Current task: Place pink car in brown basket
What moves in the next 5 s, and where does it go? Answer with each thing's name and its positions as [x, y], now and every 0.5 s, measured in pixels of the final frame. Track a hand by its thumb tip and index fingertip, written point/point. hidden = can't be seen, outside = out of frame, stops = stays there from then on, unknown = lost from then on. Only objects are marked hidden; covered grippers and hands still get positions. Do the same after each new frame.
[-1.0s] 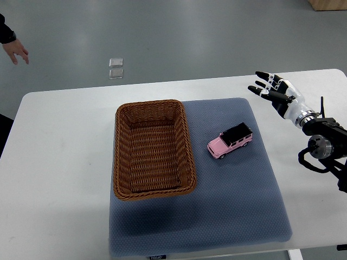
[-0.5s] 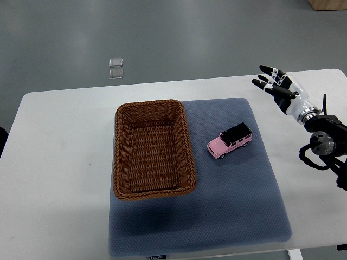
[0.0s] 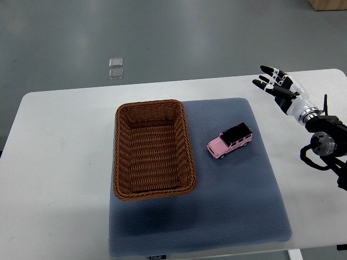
pink toy car: [230, 141] [230, 141] [230, 141] [230, 141] [230, 141] [231, 141] [235, 140] [235, 135] [226, 102] [176, 113] [160, 133]
white and black robot hand: [266, 90]/[261, 67] [262, 91]/[252, 67] [252, 104]/[240, 80] [241, 118]/[228, 94] [237, 137]/[222, 115] [240, 151]/[223, 130] [239, 145]/[228, 131] [236, 138]/[226, 127] [228, 104]/[218, 92] [179, 115]/[166, 102] [163, 136]/[150, 123]

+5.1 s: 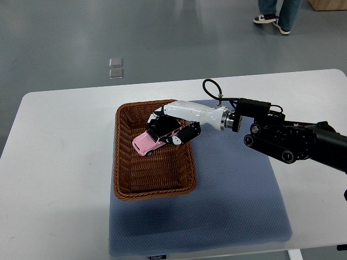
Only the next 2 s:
pink toy car: [157, 137] [150, 135] stops
white and black robot hand: [160, 140]/[147, 127] [176, 138]/[158, 118] [214, 120]/[200, 96] [257, 98]/[250, 71] [284, 84]/[280, 56]

